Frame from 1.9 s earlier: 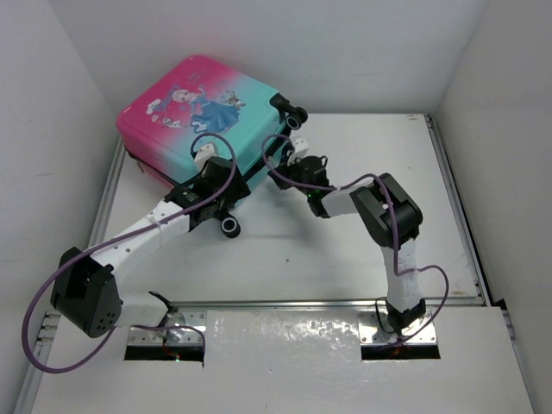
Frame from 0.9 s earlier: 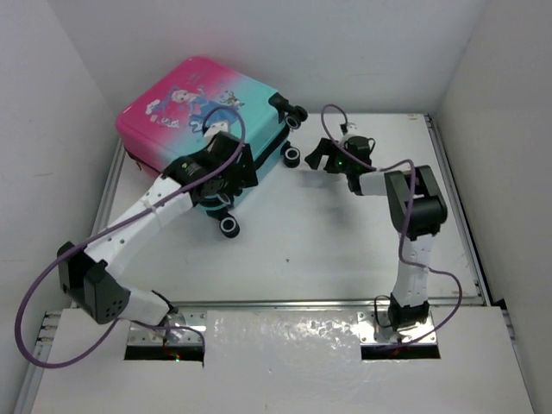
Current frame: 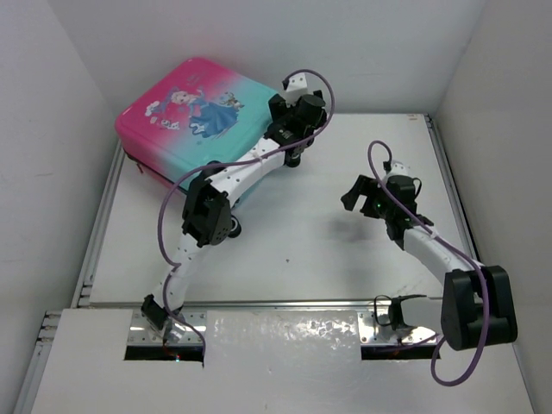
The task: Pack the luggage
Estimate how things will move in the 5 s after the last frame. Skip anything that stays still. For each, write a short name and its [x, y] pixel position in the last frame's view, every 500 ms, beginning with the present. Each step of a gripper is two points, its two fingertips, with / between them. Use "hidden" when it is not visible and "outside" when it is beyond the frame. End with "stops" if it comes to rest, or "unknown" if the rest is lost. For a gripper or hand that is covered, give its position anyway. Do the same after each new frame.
pink and teal suitcase: [204, 136] [204, 136] [186, 140] [175, 149] [171, 156] stops
robot's left gripper: [286, 116]/[315, 110] [294, 128]/[298, 127] [278, 149]/[282, 148] [241, 196]/[244, 195] [230, 212]/[232, 212] [234, 212]/[236, 212] [236, 212]/[238, 212] [236, 207]/[236, 207] [236, 204]/[236, 204] [221, 194]/[253, 190] [216, 194]/[249, 192]
robot's right gripper: [344, 197]/[368, 204] [340, 196]/[363, 201] [339, 196]/[361, 202] [281, 219]/[298, 209] [245, 205]/[257, 195] [237, 210]/[245, 203] [239, 207]/[240, 207] [245, 204]/[245, 204] [264, 186]/[270, 184] [254, 205]/[275, 192] [286, 199]/[308, 194]

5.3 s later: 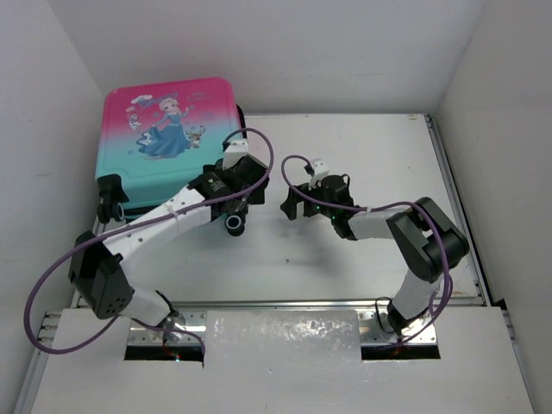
pink and teal suitcase: [171, 154] [171, 154] [172, 154] [173, 155] [173, 155] [174, 155] [175, 155] [176, 154] [189, 161] [205, 171] [204, 171]
robot's left gripper: [221, 194]/[253, 193] [233, 193]/[247, 193] [237, 197]/[251, 198] [237, 198]/[252, 198] [237, 199]/[251, 200] [237, 200]/[252, 200] [240, 198]/[254, 198] [241, 197]/[255, 197] [245, 205]/[259, 207] [264, 243]/[279, 250] [234, 223]/[249, 226]
robot's right gripper: [282, 205]/[304, 197] [250, 206]/[266, 194] [241, 202]/[247, 197] [238, 206]/[240, 204] [232, 208]/[235, 206] [233, 206]/[234, 205] [246, 200]/[246, 200] [266, 155]/[266, 155] [261, 169]/[267, 168] [284, 210]/[295, 206] [273, 200]/[279, 195]

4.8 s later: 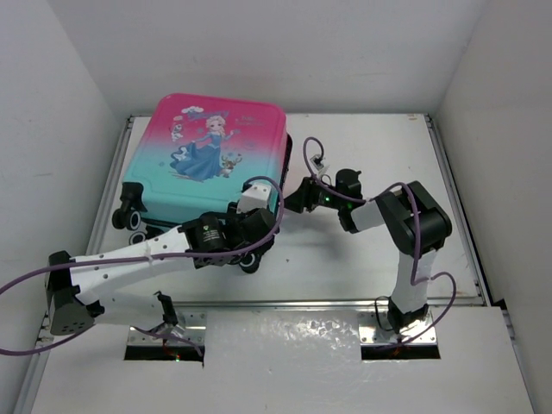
pink and teal suitcase: [207, 173] [201, 169] [198, 166] [198, 166] [196, 165] [196, 165] [193, 162] [196, 162] [226, 170] [268, 166] [292, 164]
robot's left gripper: [245, 231]/[260, 235] [236, 219]/[250, 222] [238, 218]/[252, 221] [238, 218]/[252, 221] [235, 216]/[249, 219] [236, 215]/[250, 218] [243, 207]/[257, 210] [248, 211]/[262, 216] [268, 239]/[280, 251] [235, 223]/[265, 235] [206, 203]/[239, 188]
robot's right gripper: [278, 203]/[283, 200] [276, 211]/[282, 202] [268, 204]/[272, 194] [266, 206]/[268, 198] [263, 203]/[263, 203] [270, 183]/[270, 183] [272, 137]/[272, 137] [272, 127]/[272, 127] [314, 149]/[314, 149] [368, 194]/[368, 194] [325, 223]/[325, 223]

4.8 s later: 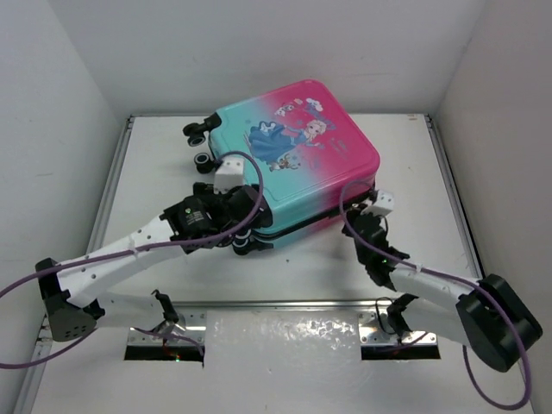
pink and teal suitcase: [292, 164] [292, 164] [292, 164] [290, 162] [287, 155] [288, 143] [290, 129] [290, 129] [277, 137] [252, 149] [236, 151]
robot's left gripper: [215, 209]/[251, 210] [218, 228]/[240, 205] [246, 235]/[258, 205] [239, 232]/[246, 213] [234, 217]/[237, 202] [201, 172]/[205, 162] [203, 147]/[208, 138] [203, 145]/[209, 137] [194, 139]/[204, 135] [158, 120]/[184, 103] [216, 160]/[248, 150]
robot's right gripper: [348, 213]/[348, 213] [327, 221]/[327, 221] [351, 212]/[351, 212] [347, 212]/[347, 212] [345, 212]/[345, 212] [343, 197]/[343, 197] [360, 163]/[360, 163] [360, 120]/[360, 120] [351, 130]/[351, 130] [321, 169]/[321, 169] [284, 207]/[284, 207]

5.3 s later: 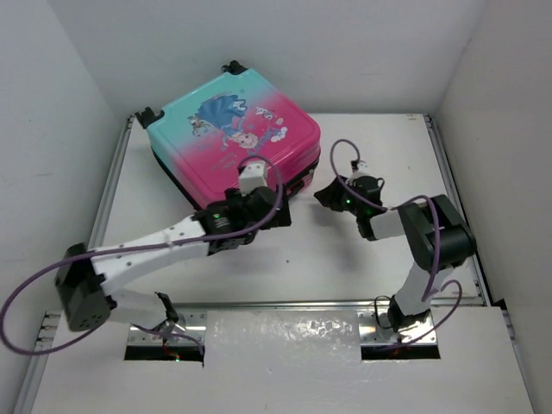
pink and teal suitcase: [235, 151] [235, 151] [235, 151] [235, 153] [230, 157] [230, 158] [229, 158] [225, 157] [230, 161] stops
robot's left gripper: [255, 211]/[286, 209] [280, 203]/[306, 215] [277, 204]/[299, 221] [280, 213]/[282, 215] [274, 223]/[276, 225] [274, 225]/[276, 226] [274, 226]/[276, 227] [278, 222]/[280, 223] [289, 220]/[291, 221] [304, 171]/[337, 183] [148, 167]/[184, 149]
robot's right gripper: [315, 194]/[321, 195] [331, 189]/[352, 191] [333, 197]/[352, 198] [313, 203]/[331, 198] [299, 191]/[306, 188] [302, 192]/[302, 192] [317, 167]/[317, 167] [307, 157]/[311, 155] [366, 148]/[391, 154] [353, 199]/[381, 197] [374, 212]/[407, 208]

